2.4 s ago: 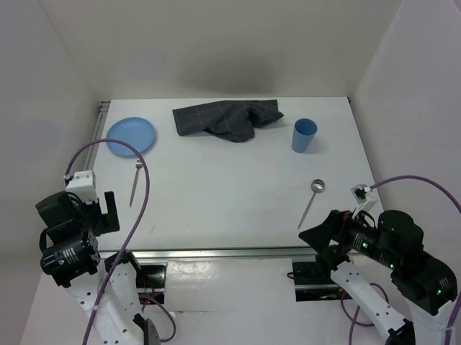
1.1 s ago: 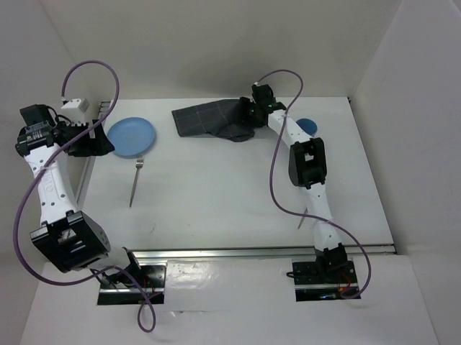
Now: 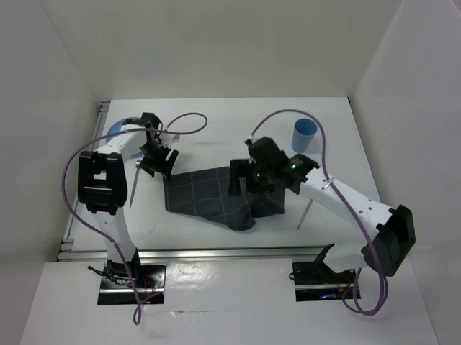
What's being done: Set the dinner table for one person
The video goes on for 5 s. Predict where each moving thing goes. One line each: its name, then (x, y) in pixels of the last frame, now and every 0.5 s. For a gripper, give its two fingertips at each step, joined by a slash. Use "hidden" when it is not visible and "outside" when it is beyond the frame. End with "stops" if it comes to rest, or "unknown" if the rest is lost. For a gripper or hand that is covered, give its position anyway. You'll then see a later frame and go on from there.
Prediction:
dark checked cloth placemat: (225, 196) (225, 196) (225, 196) (225, 196) (225, 196) (226, 196) (226, 196) (222, 151) (209, 101) (211, 168) (215, 179)
robot's left gripper: (154, 176)/(169, 180) (158, 184)/(164, 186) (164, 186)/(164, 186) (164, 184)/(167, 185) (164, 177)/(172, 179) (161, 169)/(173, 172) (171, 180)/(171, 180) (160, 107)/(160, 107) (143, 109)/(143, 109) (149, 182)/(149, 182) (144, 206)/(147, 210)
robot's right gripper: (230, 192)/(252, 190) (253, 171)/(273, 173) (263, 174)/(283, 175) (273, 176)/(290, 178) (278, 178)/(278, 178) (278, 178)/(278, 178) (279, 178)/(279, 178) (271, 96)/(271, 96) (273, 102)/(273, 102) (272, 192)/(272, 192) (274, 191)/(287, 195)

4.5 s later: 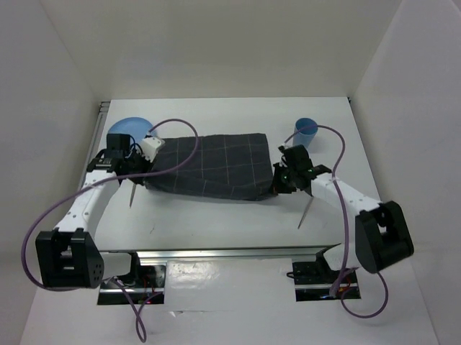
dark checked cloth placemat: (211, 167) (215, 179) (215, 183) (218, 179) (221, 176) (221, 176) (219, 178) stops
robot's left gripper: (149, 176)/(149, 176) (144, 204)/(148, 208) (155, 188)/(158, 192) (159, 198)/(162, 200) (167, 187)/(170, 190) (169, 201)/(171, 204) (170, 206)/(172, 209) (174, 212)/(177, 217) (169, 220)/(172, 224) (169, 214)/(173, 219) (154, 192)/(160, 196)
robot's right gripper: (270, 191)/(270, 191) (273, 197)/(286, 201) (268, 184)/(273, 185) (271, 193)/(271, 193) (281, 189)/(281, 189) (267, 193)/(267, 193) (261, 216)/(261, 216) (245, 209)/(245, 209) (226, 218)/(226, 218) (232, 210)/(232, 210) (268, 189)/(268, 189)

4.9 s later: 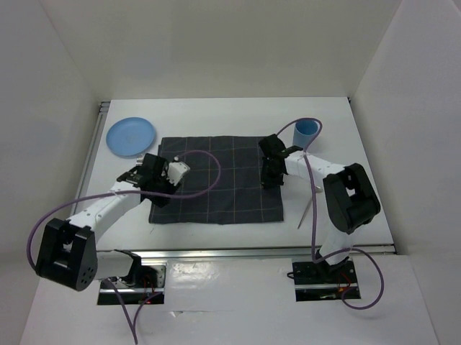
blue plate: (130, 137) (130, 137) (130, 137) (130, 137) (130, 137) (139, 139) (136, 138) (169, 138) (211, 167) (219, 188) (219, 187)
robot's left gripper: (162, 198)/(167, 202) (131, 156)/(137, 157) (99, 144)/(106, 141) (95, 150)/(104, 147) (107, 150)/(115, 147) (121, 141)/(121, 141) (120, 142)/(120, 142) (124, 121)/(124, 121) (205, 169)/(205, 169) stops
robot's right gripper: (265, 187)/(265, 187) (269, 189)/(269, 189) (267, 182)/(267, 182) (264, 172)/(266, 172) (266, 169)/(268, 169) (269, 166)/(270, 167) (271, 166)/(273, 166) (275, 172)/(277, 172) (297, 171)/(299, 172) (298, 177)/(307, 181) (300, 196)/(319, 208)

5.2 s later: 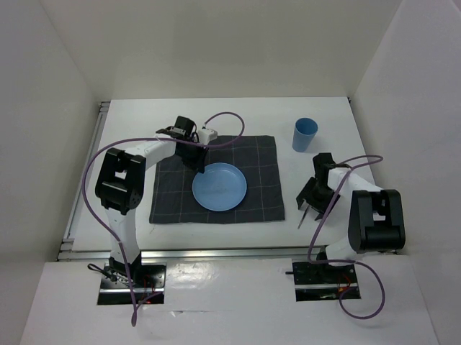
metal fork: hidden hidden (133, 190) (133, 190) (133, 190) (134, 190) (135, 185) (147, 177) (174, 181) stops
metal spoon: (311, 202) (312, 188) (296, 170) (263, 181) (259, 182) stops
robot's left gripper: (203, 171)/(203, 171) (194, 161)/(198, 163) (141, 157)/(147, 158) (128, 184)/(139, 186) (125, 188)/(136, 189) (128, 196)/(139, 198) (134, 197)/(134, 197) (157, 173)/(157, 173) (174, 186)/(174, 186) (173, 189)/(173, 189) (170, 187)/(179, 187)
robot's right gripper: (300, 208)/(315, 218) (308, 210)/(308, 210) (283, 160)/(283, 160) (264, 189)/(264, 189) (259, 191)/(260, 191) (255, 188)/(267, 187) (259, 180)/(271, 180) (260, 177)/(273, 178) (263, 181)/(276, 181) (263, 182)/(275, 182) (260, 173)/(279, 174)

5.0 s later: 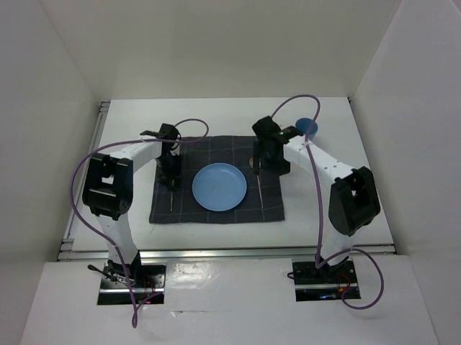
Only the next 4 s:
blue cup: (304, 135) (304, 135) (297, 128) (281, 120) (252, 131) (249, 136) stops
robot's left gripper: (170, 187)/(179, 187) (167, 162)/(176, 163) (162, 163)/(172, 164) (161, 162)/(171, 163) (160, 162)/(169, 163) (160, 162)/(169, 163) (160, 162)/(170, 163) (145, 162)/(154, 163) (116, 181)/(127, 182)
robot's right gripper: (260, 173)/(279, 174) (316, 126)/(334, 136) (317, 138)/(318, 138) (284, 115)/(285, 115) (262, 131)/(262, 131) (257, 134)/(260, 133) (249, 120)/(269, 121) (316, 159)/(336, 171) (318, 159)/(338, 174)

